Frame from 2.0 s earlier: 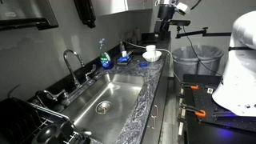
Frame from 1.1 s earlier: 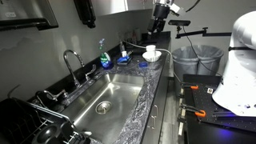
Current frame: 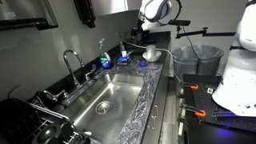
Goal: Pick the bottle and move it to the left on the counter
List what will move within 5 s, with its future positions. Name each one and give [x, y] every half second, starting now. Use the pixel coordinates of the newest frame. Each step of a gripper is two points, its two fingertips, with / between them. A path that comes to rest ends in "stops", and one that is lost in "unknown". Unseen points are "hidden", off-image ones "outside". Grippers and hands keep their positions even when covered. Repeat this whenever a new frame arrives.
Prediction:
small white bottle: [124, 54] [124, 54] [124, 54] [124, 54] [124, 54] [124, 54] [124, 54] [124, 54] [124, 54] [122, 51] [122, 44]
gripper: [142, 38]/[133, 40] [142, 38]/[133, 40] [141, 41]/[132, 41] [134, 46]/[125, 46] [133, 48]/[124, 48] [130, 50]/[122, 50] [129, 51]/[120, 51] [128, 53]/[120, 53] [126, 53]/[121, 53] [125, 50]/[120, 50] [124, 42]/[119, 42]

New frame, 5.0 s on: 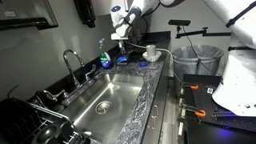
small white bottle: [122, 44] [123, 42] [129, 41] [130, 41] [130, 46] [134, 53] [141, 60] [144, 63] [143, 67] [141, 67] [140, 67]
gripper: [124, 42]/[119, 42] [126, 40]/[120, 41] [132, 40]/[126, 41] [133, 40]/[127, 40] [131, 44]/[126, 45] [135, 51]/[130, 53] [142, 57]/[137, 59] [146, 61]/[140, 63] [144, 64]/[139, 66] [142, 65]/[137, 66] [143, 65]/[135, 67]

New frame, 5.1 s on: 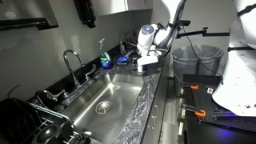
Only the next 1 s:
gripper: [144, 65]/[135, 66] [143, 58]/[133, 60] [144, 56]/[134, 57]

